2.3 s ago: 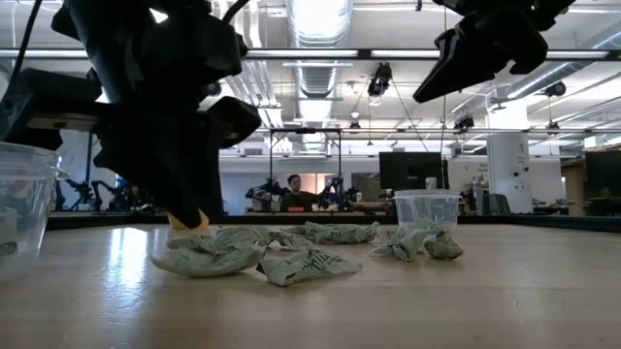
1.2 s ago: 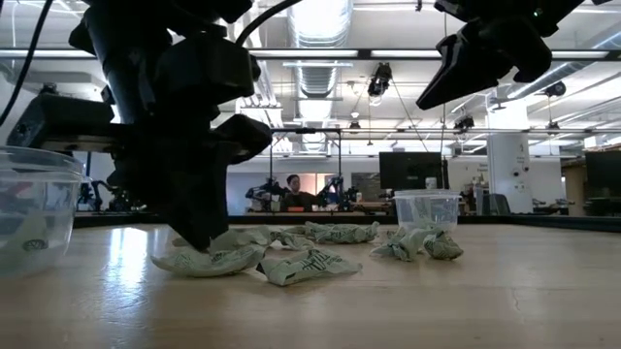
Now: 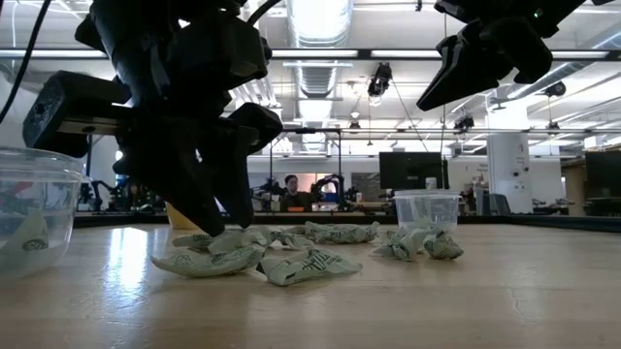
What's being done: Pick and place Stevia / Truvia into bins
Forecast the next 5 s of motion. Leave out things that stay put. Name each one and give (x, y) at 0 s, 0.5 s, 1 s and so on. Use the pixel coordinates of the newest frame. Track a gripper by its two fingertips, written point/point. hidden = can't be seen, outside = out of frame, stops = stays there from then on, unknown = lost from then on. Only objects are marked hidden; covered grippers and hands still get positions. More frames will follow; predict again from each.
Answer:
large clear plastic tub: (21, 212) (29, 212) (35, 211) stops
pale green sweetener packet: (238, 240) (240, 241) (244, 241) (252, 241) (262, 241) (267, 244) (273, 244) (276, 208) (187, 104) (74, 130) (44, 146)
robot's left gripper: (245, 224)/(222, 232) (253, 224)/(231, 231) (257, 248)/(234, 257) (265, 209)/(255, 214) (269, 206)/(262, 209) (272, 238)/(260, 245) (274, 248)/(264, 254) (279, 220)/(278, 221) (194, 112)/(193, 112) (71, 141)/(70, 141) (61, 153)/(48, 154)
robot's right gripper: (422, 108)/(421, 107) (422, 108)/(420, 107) (423, 110)/(421, 109) (423, 111)/(421, 110) (423, 112)/(421, 111) (424, 113)/(422, 112) (425, 116)/(423, 115) stops

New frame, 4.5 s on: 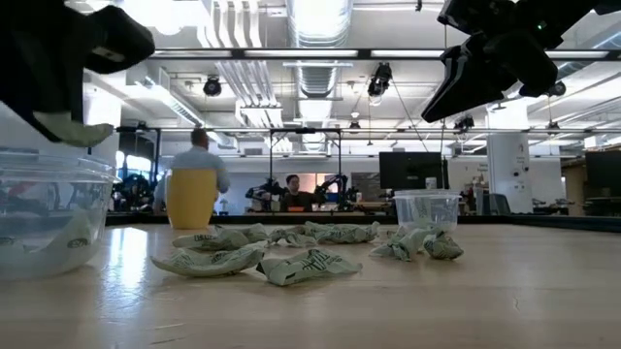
pale green sweetener packet: (74, 130) (44, 146) (35, 213) (31, 239) stops
robot's left gripper: (71, 141)/(70, 141) (61, 153)/(48, 154) (85, 121)/(38, 118) outside outside outside outside stops
robot's right gripper: (427, 120)/(425, 119) (427, 119)/(425, 118) (427, 113)/(424, 113) (430, 72)/(424, 75) (442, 124)/(435, 126) (416, 165)/(409, 165) (420, 205)/(414, 205) (422, 214)/(417, 212) (420, 217)/(416, 214) (421, 218)/(412, 212) (414, 234)/(405, 226)

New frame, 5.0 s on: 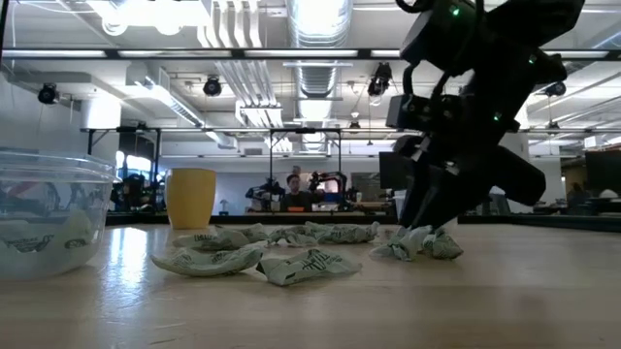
pale green sweetener packet: (405, 236) (403, 236) (402, 203) (402, 161) (417, 159) (420, 171) (427, 212) stops
robot's left gripper: outside outside outside outside outside (188, 2)/(171, 3) (188, 3)/(171, 5) (201, 40)/(187, 43) (239, 71)/(233, 69) (284, 110)/(281, 110) (303, 174)/(300, 175)
robot's right gripper: (414, 234)/(405, 226) (416, 234)/(410, 229) (405, 219)/(405, 219) (407, 163)/(407, 163) (425, 153)/(425, 153) (423, 171)/(423, 171) (428, 178)/(428, 175) (420, 164)/(420, 159) (425, 115)/(424, 113) (453, 49)/(450, 50) (462, 41)/(458, 42)

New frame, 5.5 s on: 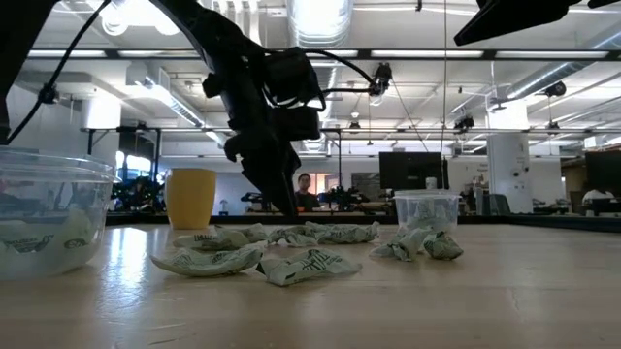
pale green sweetener packet: (296, 232) (295, 225) (295, 218) (294, 211) (264, 133) (185, 75) (54, 76) (33, 134) (23, 215) stops
robot's left gripper: (291, 211)/(287, 212) (295, 220)/(293, 221) (293, 228)/(292, 229) (290, 210)/(290, 210) (265, 131)/(265, 131) (190, 79)/(190, 79) (63, 97)/(63, 97) (43, 150)/(42, 149) (55, 150)/(18, 143) (153, 56)/(134, 52) (182, 42)/(174, 44)
robot's right gripper: (463, 42)/(458, 43) (463, 42)/(458, 43) (463, 44)/(459, 45) (463, 44)/(459, 46) (465, 49)/(460, 51) (465, 52)/(461, 53) (465, 52)/(461, 54) (466, 57)/(462, 58) (468, 65)/(464, 67) (464, 67)/(455, 68) (411, 144)/(399, 143)

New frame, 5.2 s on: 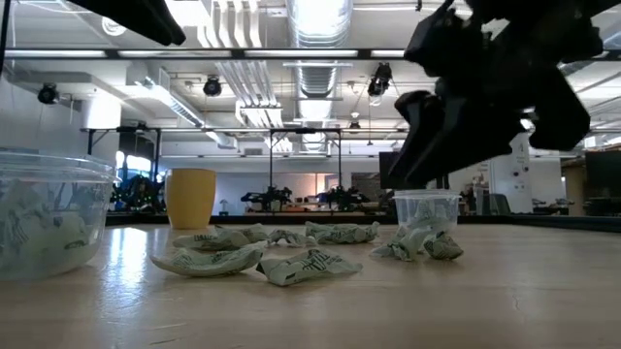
pale green sweetener packet: (408, 238) (408, 238) (408, 238) (405, 238) (405, 238) (405, 238) (395, 241) (394, 238) (392, 229) (404, 171) (419, 151)
robot's right gripper: (409, 183)/(395, 178) (411, 216)/(399, 210) (416, 233)/(405, 228) (410, 230)/(400, 226) (409, 230)/(397, 224) (407, 227)/(393, 223) (397, 252)/(385, 245) (400, 247)/(394, 243) (397, 218)/(395, 217) (397, 149)/(396, 148) (426, 144)/(427, 143)

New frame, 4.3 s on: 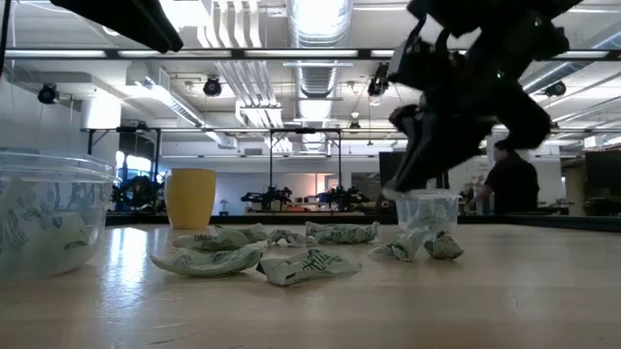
pale green sweetener packet: (398, 194) (414, 137) (427, 174) (429, 192) (431, 207) stops
pale green sweetener packet: (243, 234) (243, 234) (243, 234) (243, 234) (243, 234) (243, 234) (243, 234) (242, 234) (240, 234) (230, 223) (193, 170)
robot's left gripper: (179, 46)/(170, 47) (180, 45)/(171, 46) (185, 38)/(176, 39) (185, 41)/(176, 43) (196, 48)/(187, 50) (235, 111)/(227, 111) (254, 197)/(247, 198) (260, 225)/(252, 227) (252, 229)/(244, 231) (247, 230)/(247, 230) (267, 202)/(267, 202)
robot's right gripper: (401, 188)/(399, 188) (417, 134)/(417, 133) (432, 168)/(432, 167) (433, 180)/(434, 174) (426, 156)/(429, 149) (434, 104)/(434, 101) (438, 93)/(437, 91) stops

